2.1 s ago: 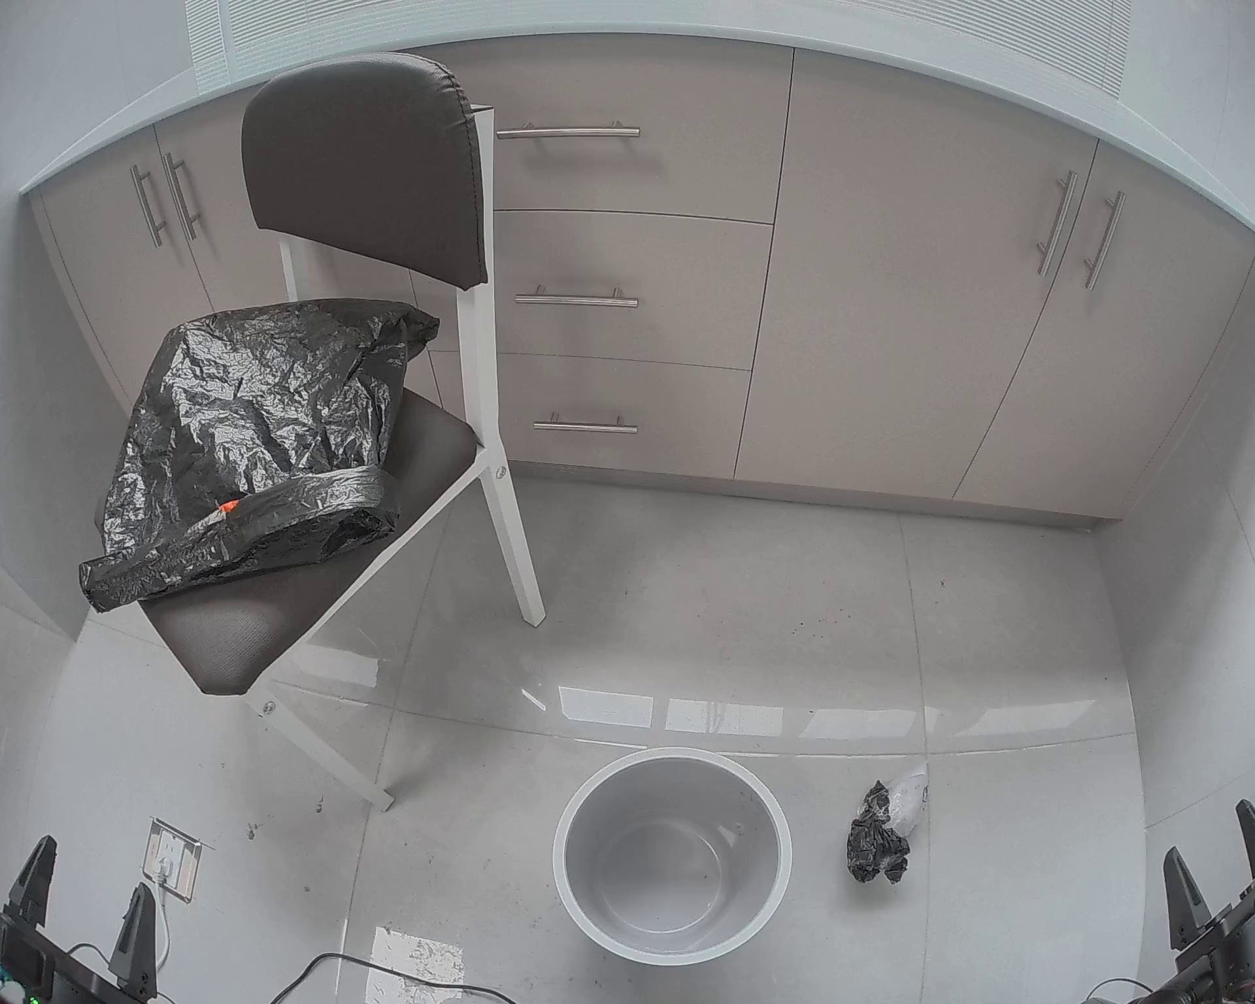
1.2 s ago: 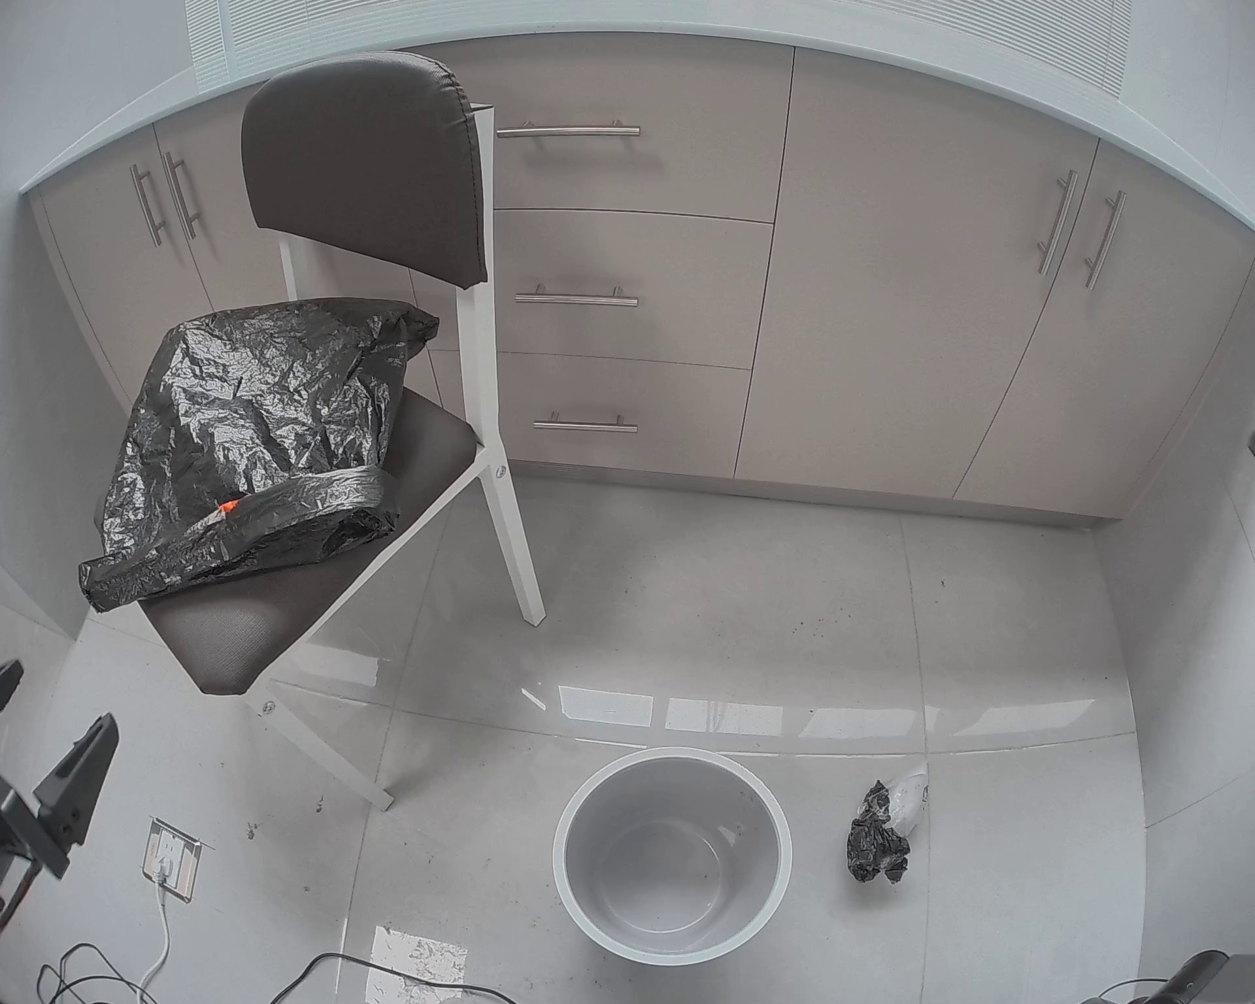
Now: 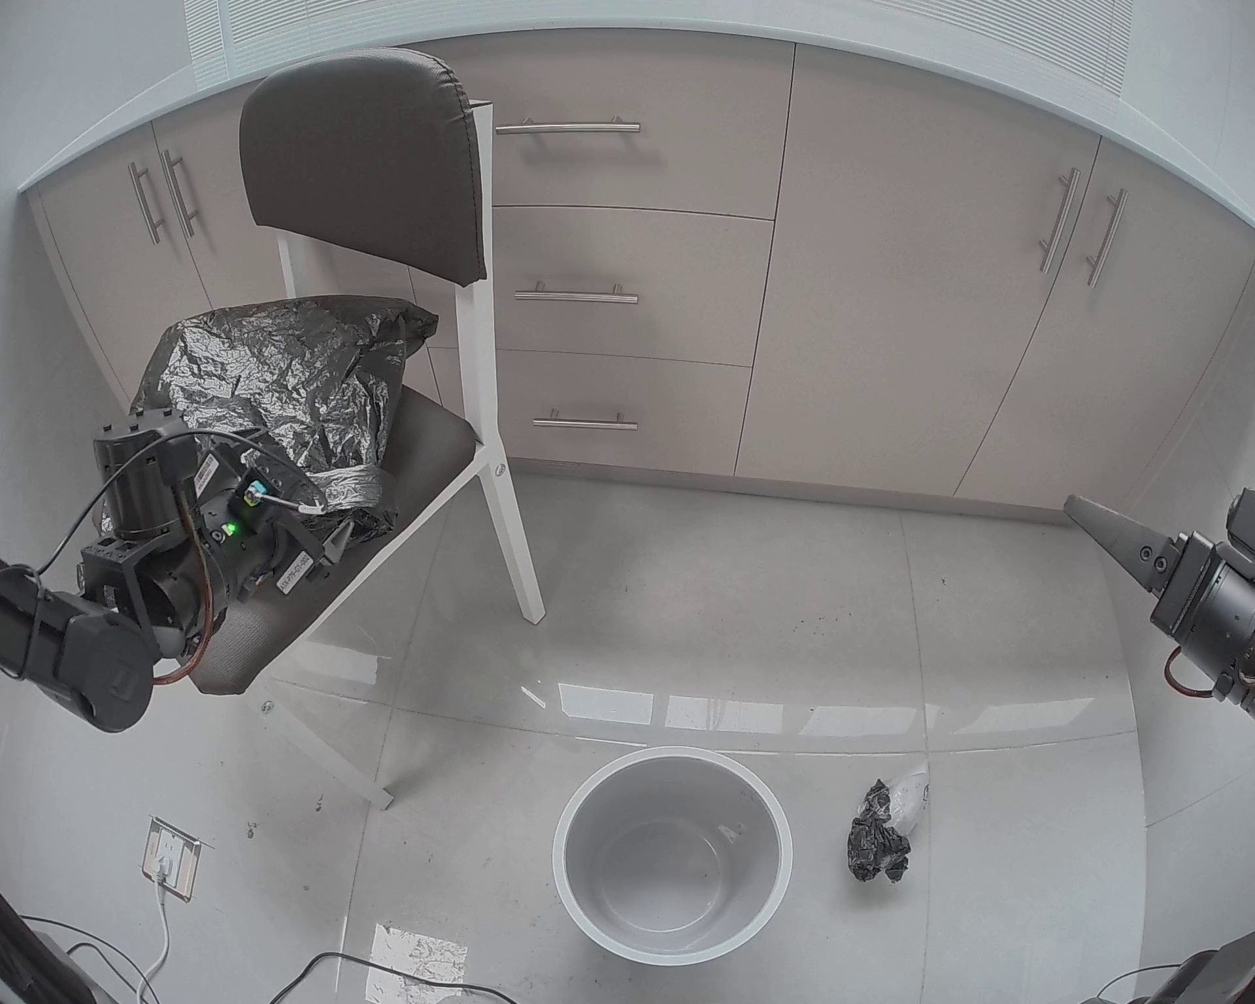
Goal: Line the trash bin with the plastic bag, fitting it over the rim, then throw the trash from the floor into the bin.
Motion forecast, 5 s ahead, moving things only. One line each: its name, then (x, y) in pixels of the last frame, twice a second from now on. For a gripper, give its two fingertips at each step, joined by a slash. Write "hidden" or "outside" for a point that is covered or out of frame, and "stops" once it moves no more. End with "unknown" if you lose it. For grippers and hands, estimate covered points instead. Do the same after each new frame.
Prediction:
black plastic bag: (259, 441) (257, 441) (256, 441) (278, 464) (315, 503) (353, 541) (448, 571) (542, 601) (637, 631) (604, 639) (610, 635)
robot's left gripper: (265, 435)/(346, 518) (288, 420)/(361, 502) (298, 425)/(363, 496) (332, 454)/(336, 457) (340, 431)/(344, 429) (508, 455)/(510, 448) (700, 468)/(704, 459) stops
robot's right gripper: (1074, 498)/(1111, 532) (1069, 501)/(1106, 538) (1070, 500)/(1107, 537) (1063, 509)/(1101, 544) (1030, 523)/(1078, 545) (818, 633)/(899, 605) (672, 770)/(767, 712) (717, 783)/(811, 721) (754, 829)/(843, 767) (677, 786)/(770, 743) (658, 766)/(744, 733)

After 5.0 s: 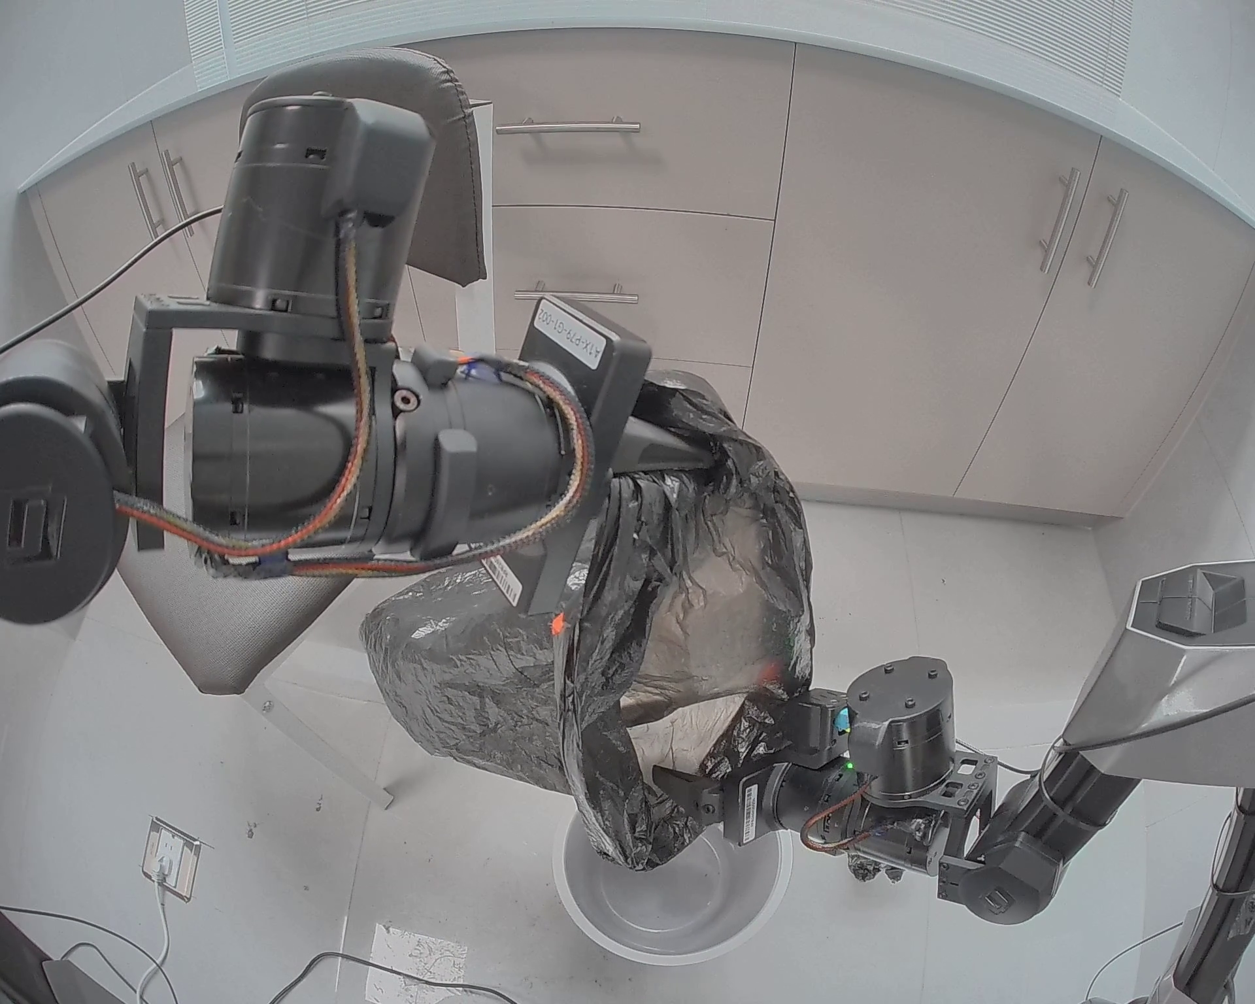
black plastic bag: (610, 635) (678, 661) (745, 687) (787, 688) (800, 701) (800, 720) (800, 768) (786, 804) (756, 808) (726, 812) (716, 837)
robot's left gripper: (700, 464)/(704, 455) (689, 516)/(694, 508) (681, 592)/(686, 585) (706, 628)/(712, 621) (706, 655)/(711, 648) (700, 647)/(705, 640) (704, 729)/(710, 722) (691, 800)/(696, 795) (667, 814)/(673, 810) (644, 786)/(649, 783) (622, 782)/(627, 780)
robot's right gripper: (658, 766)/(744, 733) (749, 717)/(753, 716) (849, 756)/(852, 754) (898, 744)/(901, 742) (927, 771)/(930, 769) (929, 782)/(932, 780) (911, 853)/(914, 850) (908, 889)/(911, 886) (868, 880)/(871, 877) (800, 834)/(803, 832) (797, 866)/(800, 864)

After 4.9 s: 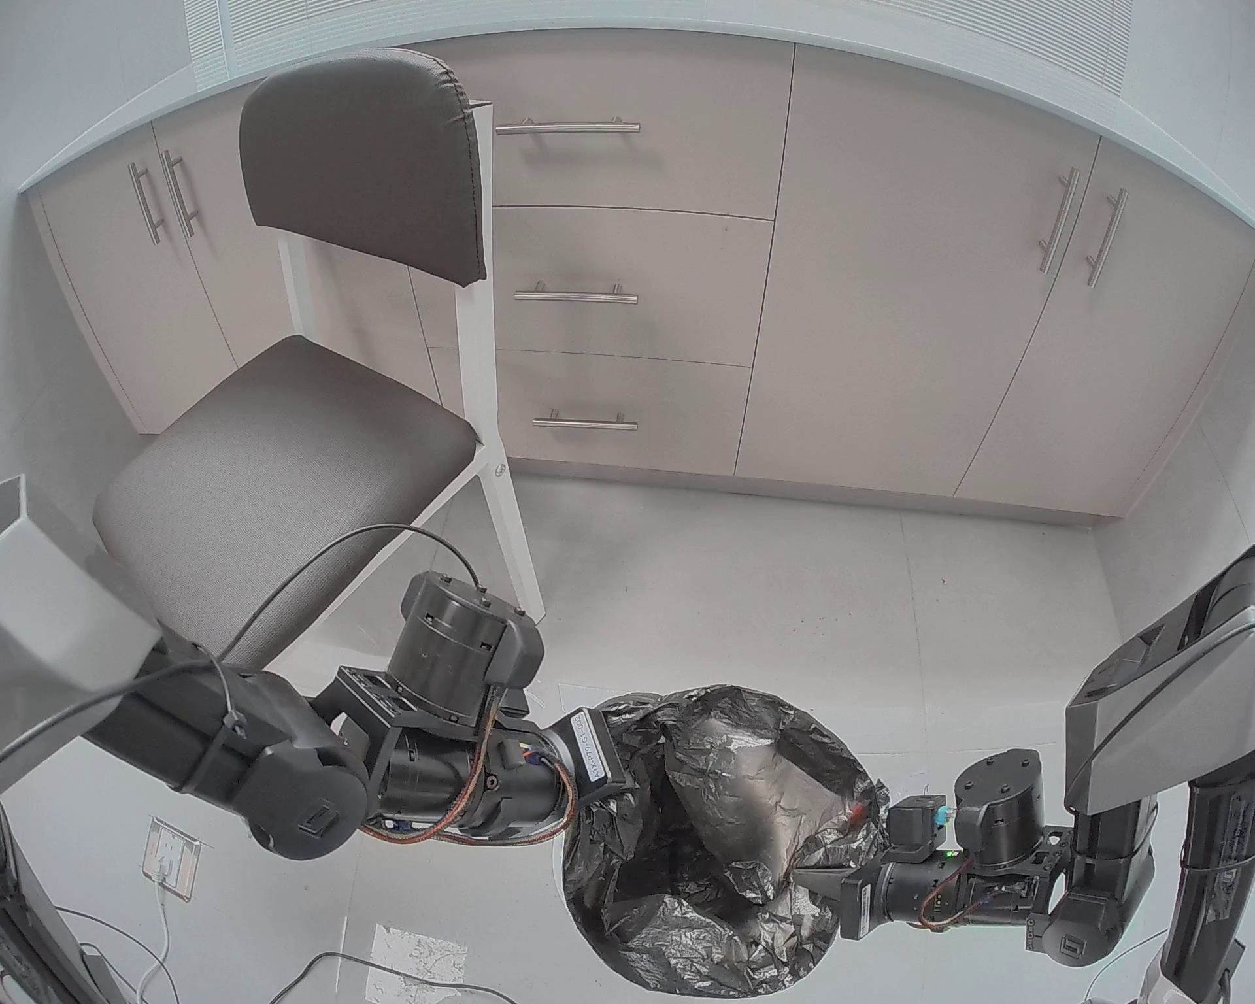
black plastic bag: (720, 837) (704, 837) (692, 841) (681, 854) (669, 854) (665, 853) stops
robot's left gripper: (625, 784)/(630, 782) (607, 796)/(612, 794) (593, 800)/(597, 799) (554, 826)/(558, 825) (551, 822)/(556, 822) (548, 829)/(553, 829) (549, 822)/(553, 821) (545, 820)/(549, 820) (544, 818)/(548, 817) (549, 800)/(553, 799) (543, 795)/(547, 794)
robot's right gripper: (798, 872)/(801, 870) (790, 864)/(793, 863) (789, 859)/(792, 857) (810, 866)/(813, 864) (801, 874)/(826, 861) (756, 826)/(833, 781) (685, 790)/(767, 740) (637, 767)/(721, 715) (639, 794)/(720, 741) (651, 748)/(732, 707) (653, 728)/(733, 692)

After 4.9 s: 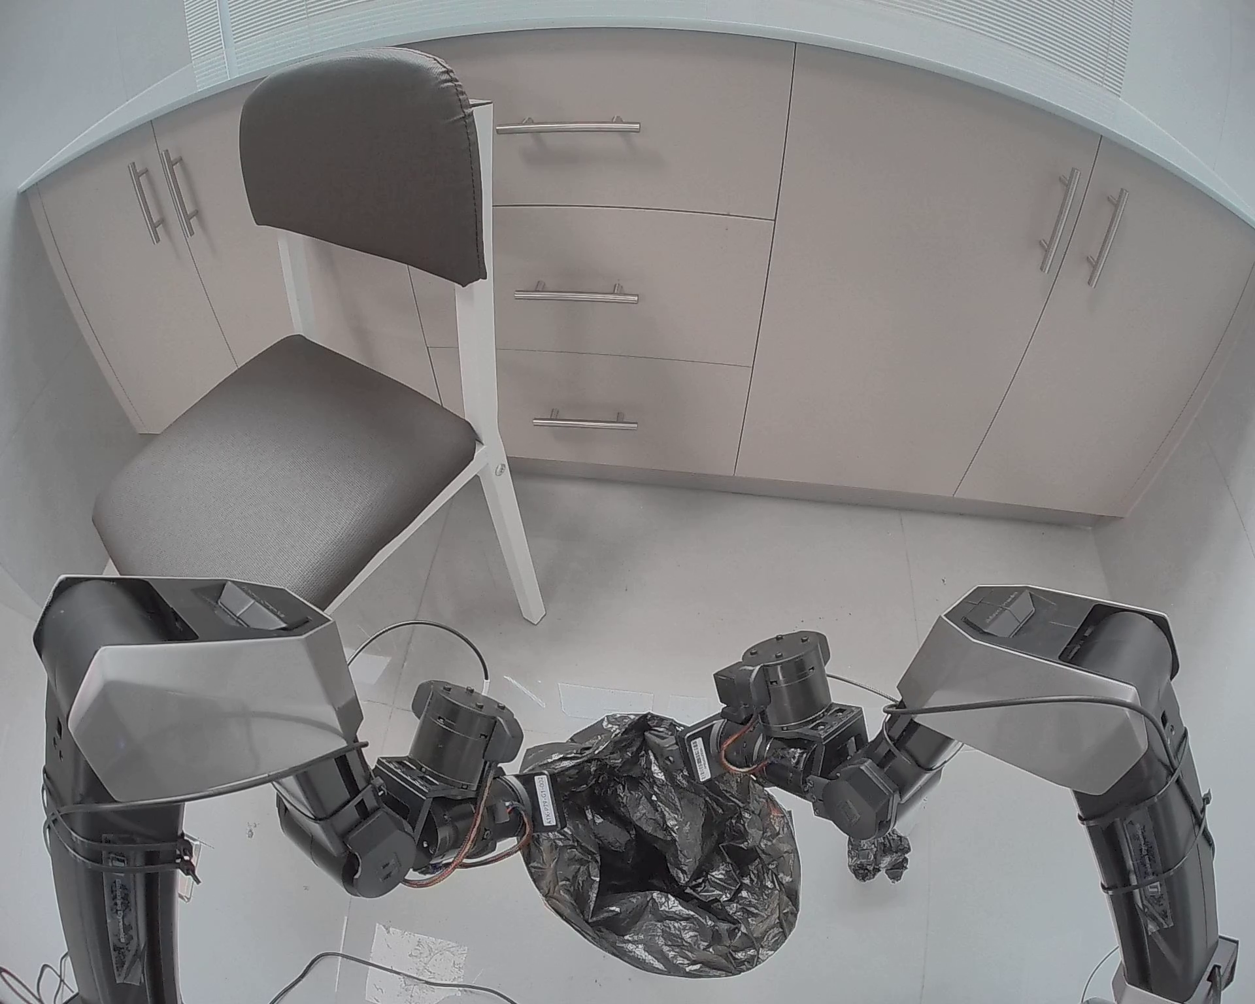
robot's left gripper: (543, 794)/(547, 793) (487, 792)/(576, 782) (438, 794)/(527, 787) (444, 794)/(534, 790) (472, 811)/(566, 809) stops
robot's right gripper: (653, 729)/(733, 692) (654, 730)/(733, 694) (654, 730)/(734, 693) (665, 738)/(744, 701) (720, 766)/(802, 728) (764, 755)/(845, 720) (798, 782)/(877, 741) (798, 813)/(874, 768) (768, 846)/(844, 795) (807, 856)/(882, 811) (816, 859)/(892, 815)

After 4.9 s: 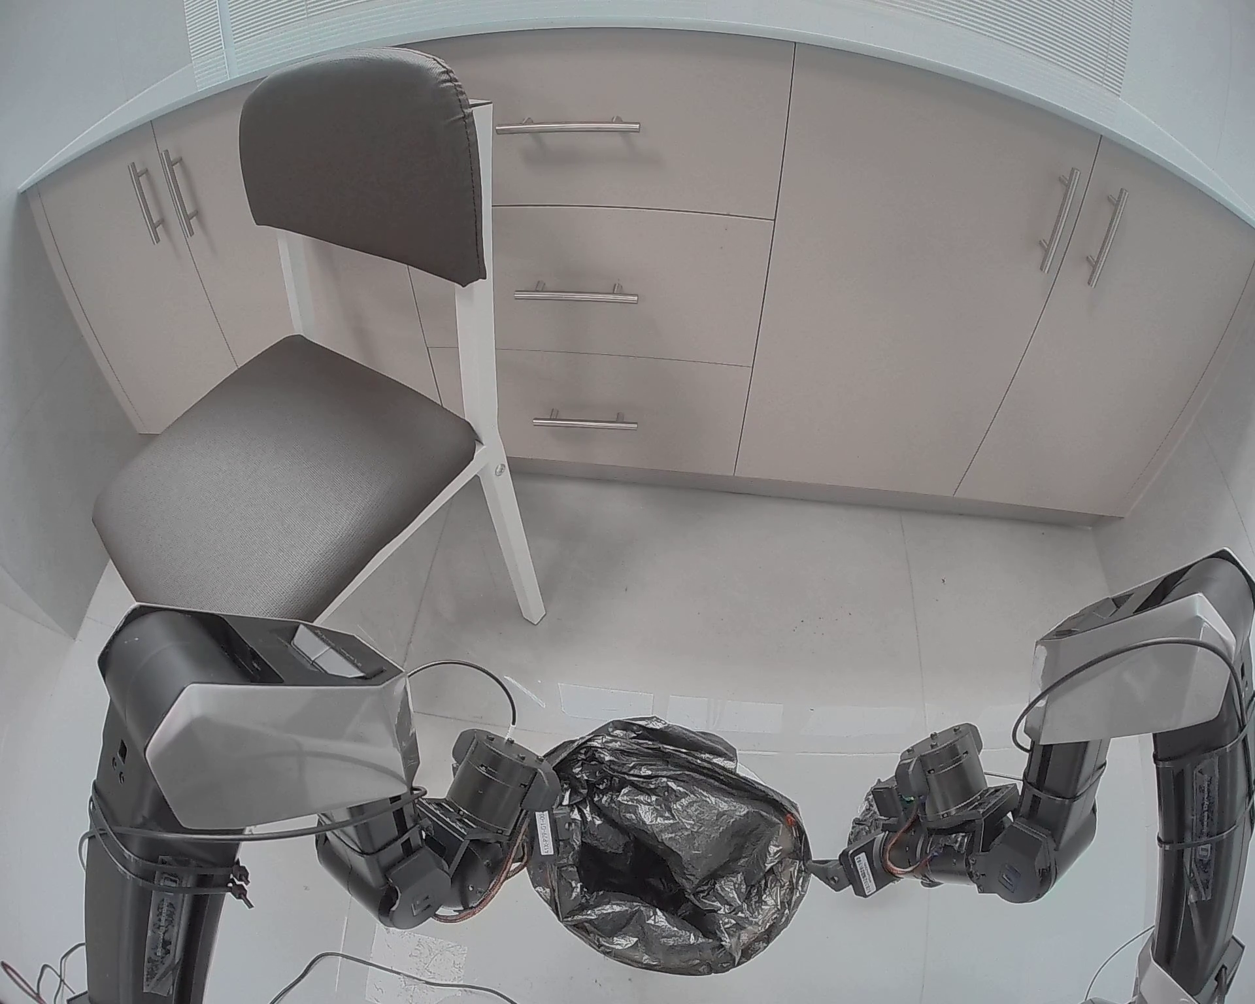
robot's left gripper: (468, 816)/(562, 812) (470, 814)/(563, 807) (471, 812)/(564, 805) (471, 812)/(564, 805) (471, 813)/(564, 806) (471, 813)/(564, 807) (476, 797)/(568, 784) (476, 728)/(570, 719) (498, 731)/(593, 727) (502, 760)/(596, 761) (490, 730)/(580, 727)
robot's right gripper: (816, 861)/(892, 817) (769, 792)/(848, 753) (697, 764)/(777, 725) (703, 728)/(783, 696) (714, 717)/(793, 688) (720, 733)/(796, 705) (688, 706)/(770, 687) (656, 735)/(738, 714) stops

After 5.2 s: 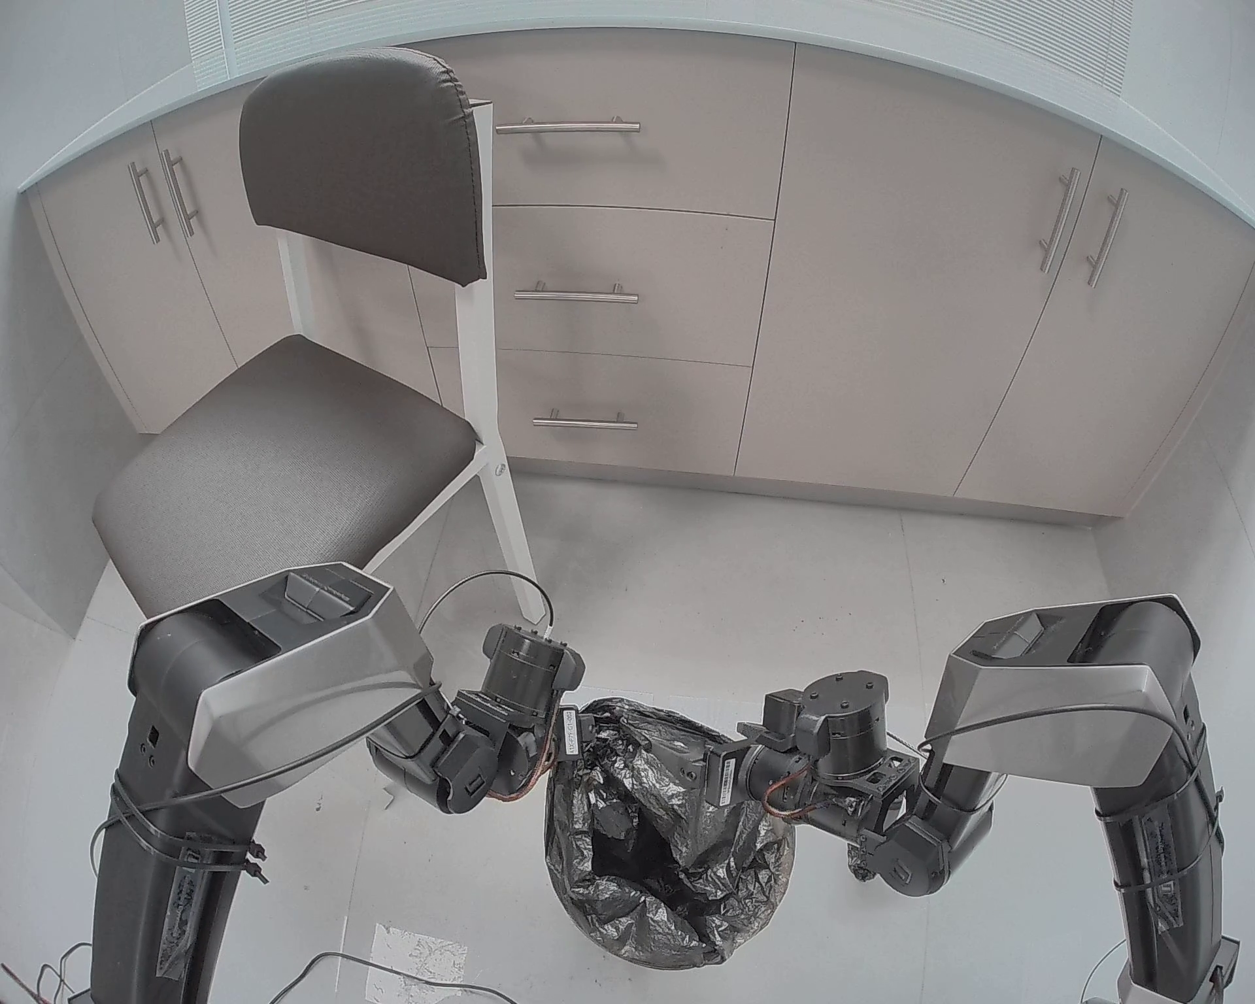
gray round trash bin: (669, 847) (669, 847) (669, 847) (669, 847) (669, 847) (669, 847) (669, 847) (668, 842) (675, 828) stops
robot's left gripper: (493, 722)/(582, 718) (490, 736)/(578, 735) (492, 749)/(579, 764) (502, 745)/(593, 745) (507, 833)/(601, 815) (521, 809)/(606, 796) (511, 841)/(596, 831) stops
robot's right gripper: (658, 741)/(738, 723) (658, 744)/(738, 726) (656, 746)/(736, 728) (657, 746)/(736, 728) (663, 736)/(743, 724) (675, 755)/(754, 745) (683, 764)/(767, 750) (689, 759)/(772, 744) (684, 737)/(766, 726) stops

